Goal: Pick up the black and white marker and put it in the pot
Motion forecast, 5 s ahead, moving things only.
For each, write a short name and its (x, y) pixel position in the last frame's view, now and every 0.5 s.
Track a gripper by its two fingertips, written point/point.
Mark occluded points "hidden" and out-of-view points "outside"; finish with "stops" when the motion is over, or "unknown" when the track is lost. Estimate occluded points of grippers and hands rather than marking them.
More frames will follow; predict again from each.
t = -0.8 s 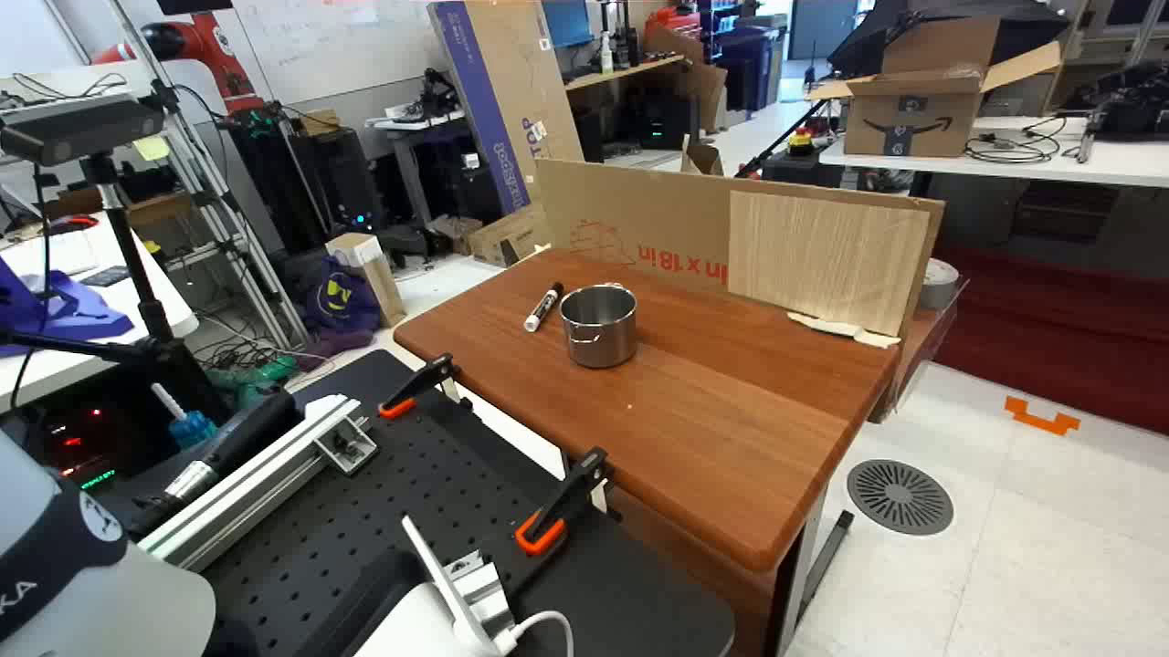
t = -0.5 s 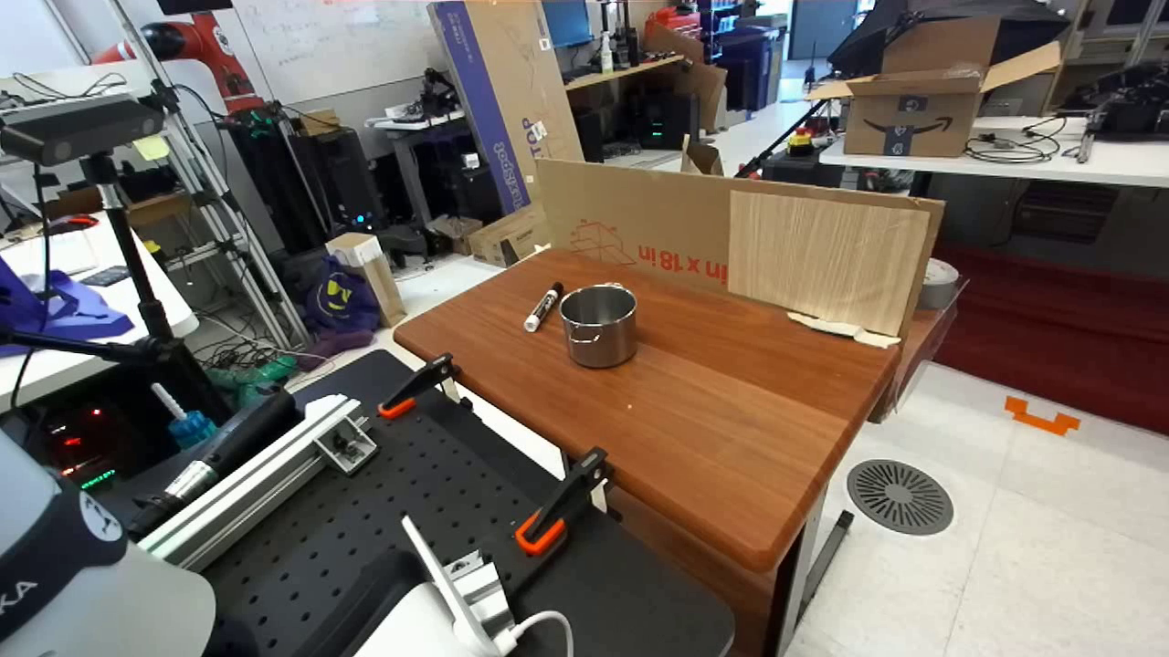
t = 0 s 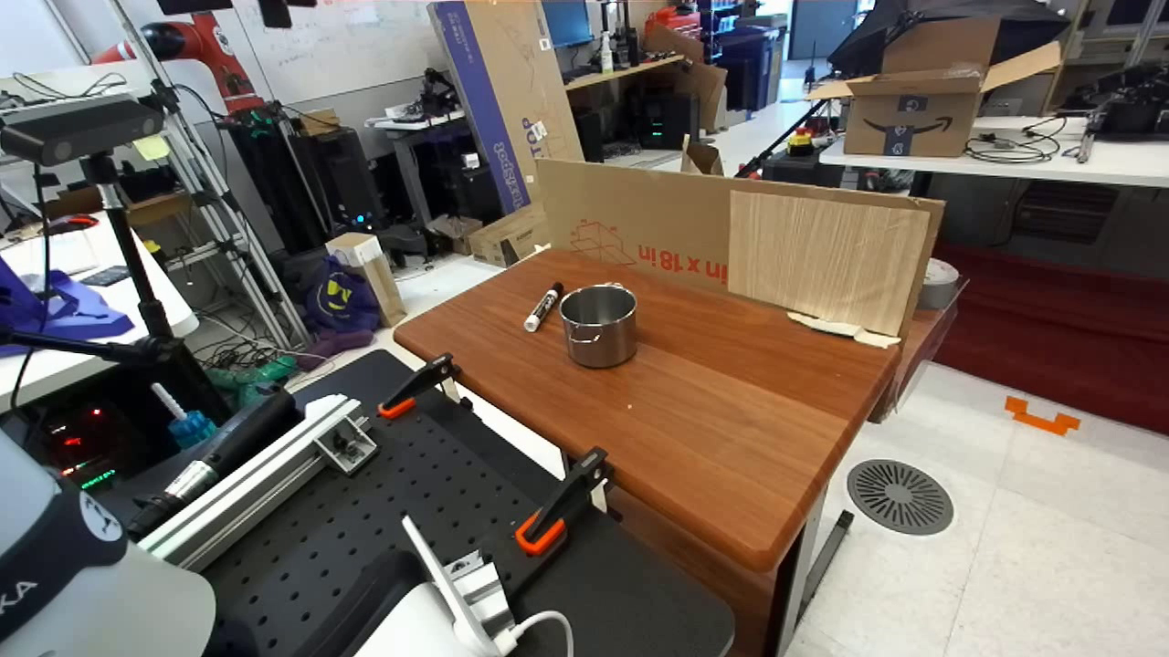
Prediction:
black and white marker: (543, 307) (543, 307) (543, 307) (543, 307) (543, 307) (543, 307) (543, 307) (545, 307) (553, 305) (563, 283) (561, 263)
gripper: (305, 5)/(284, 27) (418, 79)/(381, 86) (497, 147)/(454, 141) (529, 203)/(484, 192) (559, 241)/(512, 232) (573, 273)/(525, 269) (580, 296)/(531, 297) (576, 302)/(542, 303) (567, 304)/(557, 305) (577, 285)/(567, 286) (574, 255)/(564, 256)

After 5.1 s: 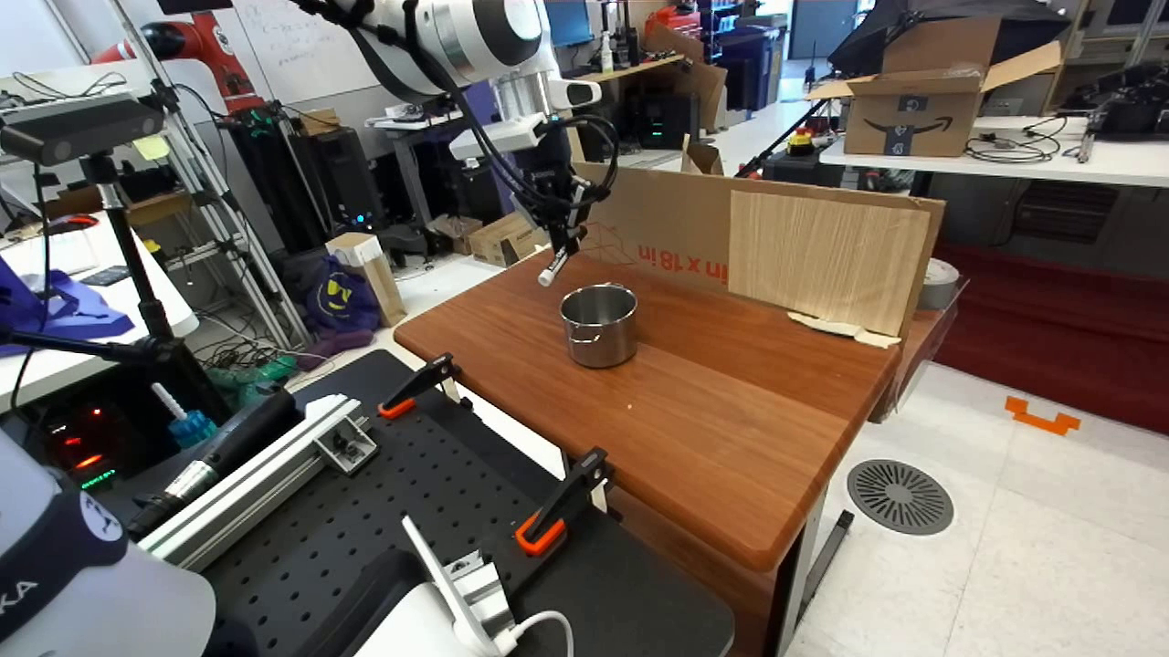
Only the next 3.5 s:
black and white marker: (559, 259) (573, 255) (584, 268) (595, 280) (596, 292) (602, 303) stops
gripper: (574, 252)/(564, 253) (590, 244)/(580, 243) (604, 258)/(595, 256) (617, 267)/(608, 265) (615, 281)/(607, 278) (617, 296)/(608, 294) (629, 292)/(600, 283) (634, 274)/(593, 263)

